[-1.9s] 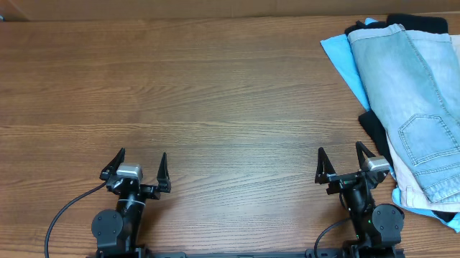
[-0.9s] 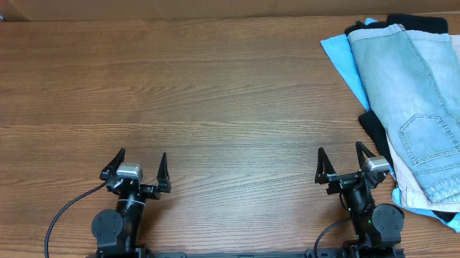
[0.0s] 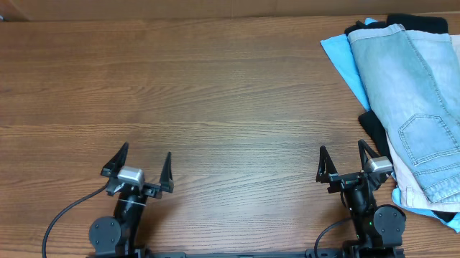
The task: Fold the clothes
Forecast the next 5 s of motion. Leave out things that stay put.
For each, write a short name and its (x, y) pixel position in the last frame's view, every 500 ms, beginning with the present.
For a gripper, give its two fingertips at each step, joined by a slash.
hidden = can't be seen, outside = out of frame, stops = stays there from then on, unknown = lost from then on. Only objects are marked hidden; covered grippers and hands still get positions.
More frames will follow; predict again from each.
light blue denim shorts: (416, 105) (416, 105) (416, 105) (416, 105) (416, 105) (416, 105) (416, 105) (416, 105) (415, 102) (403, 95) (361, 106)
robot's left gripper: (129, 145)/(168, 154) (128, 132)/(169, 146) (128, 81)/(164, 89) (144, 91)/(174, 94) (150, 86)/(181, 91) (155, 79)/(188, 86) (155, 78)/(188, 85) (159, 82)/(191, 89) (160, 81)/(191, 87) (164, 59)/(196, 70) (126, 41)/(163, 49)
robot's right gripper: (323, 147)/(359, 141) (350, 143)/(394, 136) (336, 93)/(378, 94) (347, 100)/(377, 120) (444, 144)/(452, 181) (442, 159)/(448, 195) outside outside (441, 166)/(445, 178) (392, 132)/(394, 135) (293, 114)/(295, 114)

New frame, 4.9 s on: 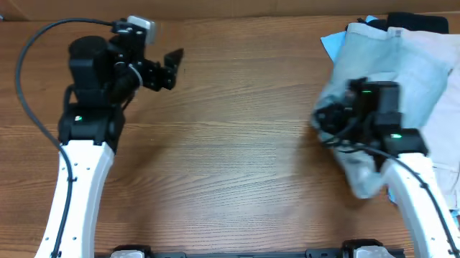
light blue denim shorts: (379, 100) (291, 128) (260, 138) (259, 138) (259, 138) (259, 138) (248, 133) (229, 124) (214, 118) (204, 114) (202, 113)
robot's left gripper: (144, 41)/(178, 53) (85, 55)/(124, 53) (82, 59)/(124, 57) (171, 83)/(201, 100) (196, 115)/(212, 126) (196, 122)/(218, 135) (206, 127)/(220, 136) (195, 100)/(195, 100) (106, 77)/(136, 67) (142, 96)/(174, 87) (171, 146)/(196, 142)
robot's right gripper: (318, 113)/(320, 114) (212, 146)/(215, 145) (188, 155)/(208, 148) (302, 90)/(326, 108) (310, 92)/(336, 110) (311, 92)/(337, 110) (312, 92)/(338, 110) (314, 92)/(341, 109) (316, 91)/(344, 108) (304, 94)/(328, 106) (304, 100)/(325, 110)

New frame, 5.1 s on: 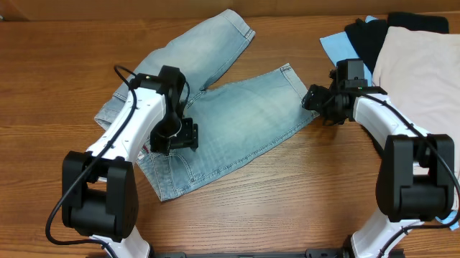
light blue denim shorts: (202, 113) (202, 113) (208, 118) (215, 123) (218, 125) (218, 125) (218, 125) (213, 123) (198, 119) (177, 115) (157, 110)
robot's left gripper: (169, 153)/(194, 150) (170, 172)/(195, 170) (167, 166)/(191, 163) (146, 131)/(171, 124) (140, 117)/(169, 109) (118, 131)/(141, 115) (120, 114)/(135, 101) (130, 115)/(136, 110) (71, 75)/(78, 71) (98, 81)/(132, 69) (200, 45)/(232, 53)
robot's right gripper: (303, 102)/(325, 112) (308, 106)/(319, 110) (331, 143)/(331, 144) (333, 170)/(335, 172) (346, 110)/(367, 127) (333, 104)/(357, 117) (333, 104)/(357, 117) (333, 103)/(357, 117) (319, 82)/(340, 92) (253, 54)/(273, 57) (294, 70)/(319, 82)

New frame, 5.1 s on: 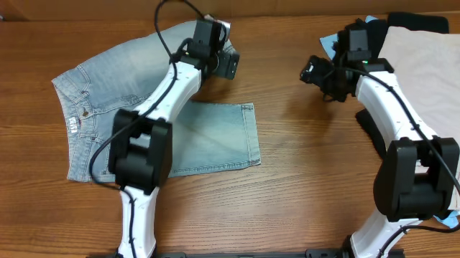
light blue denim shorts: (153, 110) (153, 110) (153, 110) (160, 115) (173, 125) (175, 127) stops
robot's left gripper: (202, 50)/(232, 59) (210, 56)/(225, 64) (217, 63)/(217, 63) (233, 88)/(233, 88) (252, 87)/(265, 95) (184, 36)/(226, 47) (92, 150)/(142, 135) (75, 179)/(96, 143) (73, 169)/(86, 147) (87, 167)/(96, 153) (92, 159)/(92, 159)
robot's right gripper: (302, 75)/(326, 88) (306, 79)/(330, 92) (307, 80)/(329, 92) (334, 87)/(352, 101) (338, 89)/(355, 104) (325, 115)/(353, 128) (288, 164)/(322, 175) (265, 174)/(302, 185) (265, 167)/(301, 178) (267, 171)/(303, 181) (254, 191)/(284, 196)

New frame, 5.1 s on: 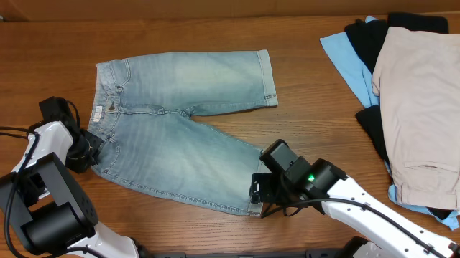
light blue denim shorts: (175, 128) (175, 128) (175, 128) (175, 127) (175, 127) (175, 127) (176, 124) (180, 107) (180, 102) (178, 109) (177, 115)
robot's left gripper: (92, 159)/(92, 159) (92, 159)/(92, 158) (92, 159)/(92, 158) (91, 148)/(91, 148) (91, 148)/(92, 147) (92, 148)/(92, 147) (91, 148)/(92, 148) (91, 136)/(92, 136) (74, 124)/(74, 124) (92, 142)/(93, 142) (100, 136)/(100, 135)
robot's right gripper: (250, 194)/(279, 197) (246, 214)/(265, 213) (255, 214)/(261, 214) (244, 211)/(264, 210) (246, 211)/(264, 208) (230, 223)/(253, 210) (249, 210)/(249, 210) (276, 135)/(276, 135) (301, 125)/(302, 125) (273, 93)/(274, 93) (254, 68)/(256, 68)

